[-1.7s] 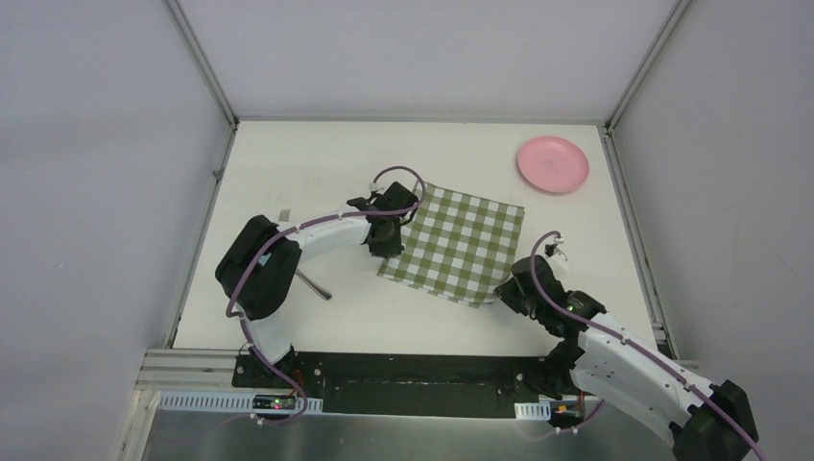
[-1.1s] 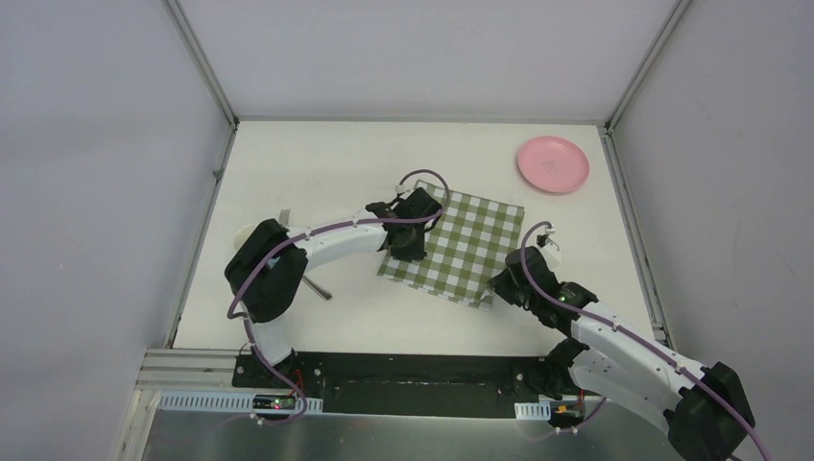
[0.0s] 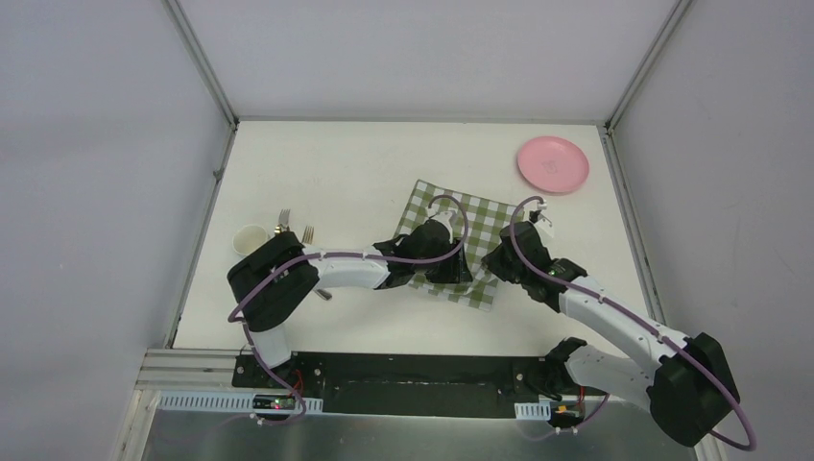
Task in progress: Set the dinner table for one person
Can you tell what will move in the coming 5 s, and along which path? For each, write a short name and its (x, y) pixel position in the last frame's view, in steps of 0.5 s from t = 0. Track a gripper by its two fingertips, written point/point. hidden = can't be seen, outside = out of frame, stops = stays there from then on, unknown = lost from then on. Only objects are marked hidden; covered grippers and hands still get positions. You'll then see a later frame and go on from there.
robot's left gripper: (462, 278)/(473, 278) (465, 275)/(474, 277) (471, 275)/(482, 278) (466, 278)/(476, 281) (469, 277)/(470, 277) (470, 273)/(470, 273) (465, 269)/(465, 269) stops
robot's right gripper: (485, 258)/(485, 258) (481, 259)/(481, 259) (478, 251)/(478, 251) (476, 246)/(476, 246) (476, 244)/(476, 244) (476, 241)/(478, 242) (485, 227)/(497, 237) (498, 245)/(511, 259) (501, 243)/(515, 259) (505, 228)/(517, 245) (501, 226)/(512, 241)

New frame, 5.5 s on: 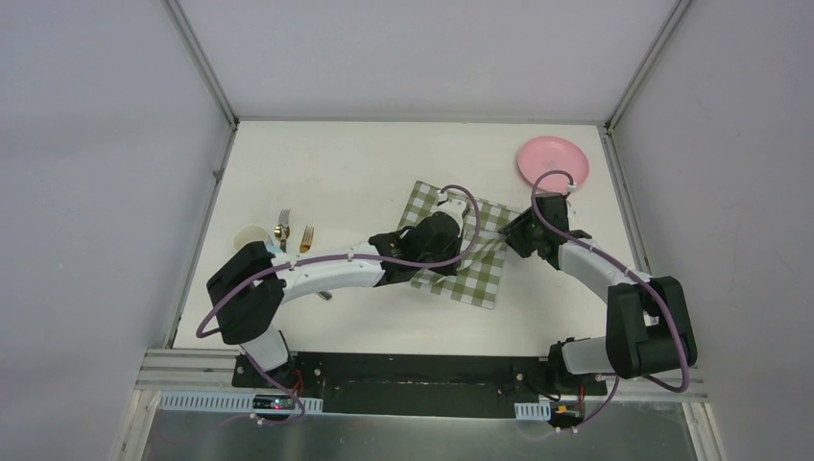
green checkered placemat: (457, 243) (457, 243) (454, 243) (452, 247) (440, 244) (428, 242) (414, 240) (400, 238) (391, 248) (381, 258) (374, 260)
robot's left gripper: (463, 262)/(463, 262) (463, 261)/(463, 261) (459, 250)/(459, 250) (448, 243)/(448, 243) (417, 228)/(417, 228) (382, 226)/(382, 226) (368, 230)/(368, 230) (347, 235)/(347, 235) (314, 238)/(314, 238) (304, 241)/(304, 241) (277, 247)/(319, 239)
robot's right gripper: (502, 229)/(509, 240) (504, 233)/(504, 233) (488, 207)/(488, 207) (455, 188)/(455, 188) (427, 166)/(427, 166) (390, 165)/(390, 165) (356, 171)/(356, 171) (329, 183)/(329, 183) (319, 192)/(319, 192) (306, 215)/(306, 215) (303, 225)/(303, 225)

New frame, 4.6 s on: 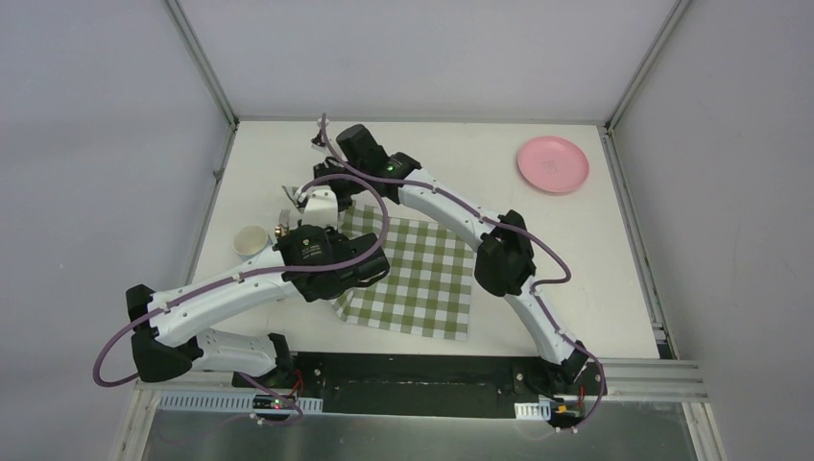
green checkered placemat: (379, 260) (373, 260) (366, 259) (358, 258) (354, 260) (353, 263) (351, 266) (352, 268) (352, 269) (350, 272) (347, 275)
robot's left gripper: (305, 241)/(305, 241) (275, 247)/(318, 239) (275, 245)/(317, 237) (275, 245)/(317, 236) (269, 229)/(313, 217) (287, 225)/(331, 216) (287, 225)/(331, 217) (330, 231)/(343, 231) (331, 247)/(338, 248) (348, 251)/(348, 251) (337, 248)/(337, 248)
robot's right gripper: (306, 219)/(306, 219) (300, 226)/(300, 226) (283, 226)/(283, 226) (278, 230)/(278, 230) (275, 238)/(275, 238) (269, 247)/(269, 247) (268, 253)/(268, 253) (269, 255)/(269, 255) (277, 253)/(277, 253) (276, 255)/(276, 255) (274, 263)/(272, 265)

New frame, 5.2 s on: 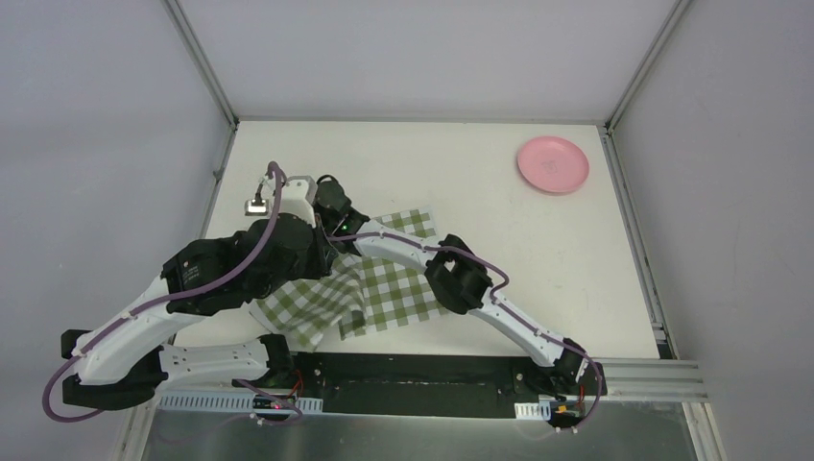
robot's left gripper: (336, 248)/(336, 248) (334, 248)/(334, 248) (335, 245)/(335, 245) (344, 246)/(344, 246) (345, 246)/(345, 246) (346, 245)/(346, 245) (347, 246)/(347, 246) (347, 246)/(347, 246) (348, 245)/(348, 245) (330, 243)/(371, 247) (330, 242)/(372, 246)
robot's right gripper: (272, 285)/(267, 288) (273, 257)/(271, 260) (330, 216)/(344, 215) (439, 262)/(457, 256) (432, 259)/(448, 253) (439, 254)/(439, 254) (438, 255)/(438, 255) (454, 252)/(454, 252) (451, 236)/(451, 236) (403, 253)/(403, 253) (384, 271)/(384, 271)

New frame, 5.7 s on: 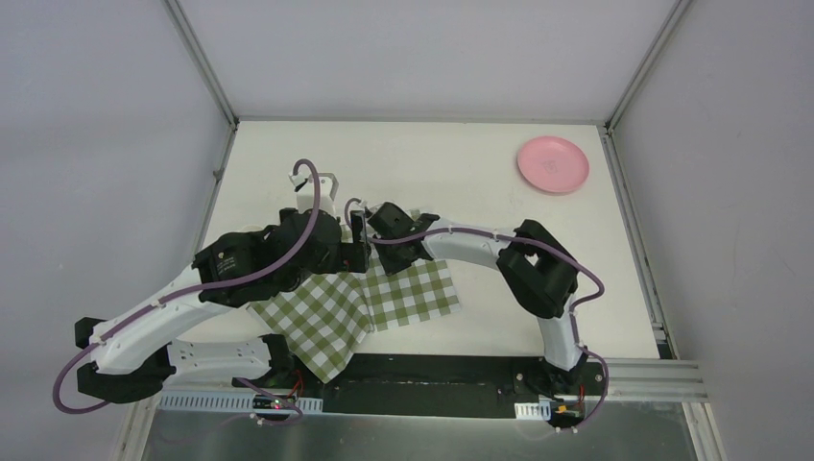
green checkered placemat: (348, 287) (365, 283) (383, 280) (393, 278) (393, 278) (393, 278) (396, 277) (414, 268) (431, 262) (443, 258) (448, 257)
robot's left gripper: (327, 242)/(368, 245) (326, 242)/(368, 245) (326, 242)/(368, 245) (327, 242)/(368, 245) (331, 242)/(372, 246) (332, 242)/(373, 246) (330, 242)/(372, 246) (330, 242)/(371, 246) (329, 244)/(371, 248) (359, 256)/(359, 256) (398, 284)/(398, 284)
robot's right gripper: (390, 271)/(390, 271) (414, 260)/(414, 260) (449, 257)/(449, 257) (467, 252)/(467, 252) (419, 250)/(419, 250) (410, 265)/(410, 265) (413, 263)/(413, 263) (431, 253)/(431, 253) (448, 248)/(448, 248) (465, 243)/(465, 243) (468, 243)/(468, 243)

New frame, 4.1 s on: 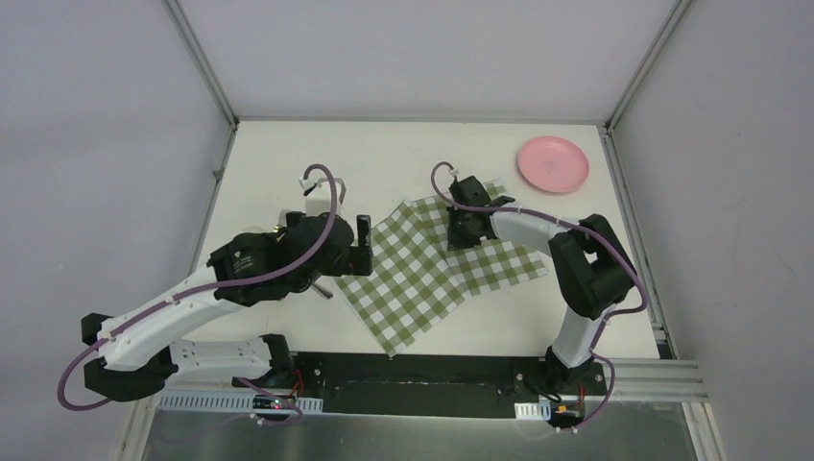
robot's left gripper: (329, 246)/(370, 250) (366, 260)/(366, 260) (403, 286)/(403, 286) (390, 289)/(419, 289) (401, 290)/(401, 290) (391, 286)/(391, 286) (363, 285)/(363, 285) (349, 286)/(349, 286) (336, 282)/(336, 282) (344, 266)/(344, 266) (363, 259)/(363, 259)
robot's right gripper: (452, 247)/(452, 247) (467, 243)/(467, 243) (468, 243)/(468, 243) (468, 243)/(468, 243) (469, 243)/(469, 243) (470, 243)/(470, 243) (474, 244)/(474, 244) (480, 244)/(480, 244) (485, 244)/(485, 244) stops

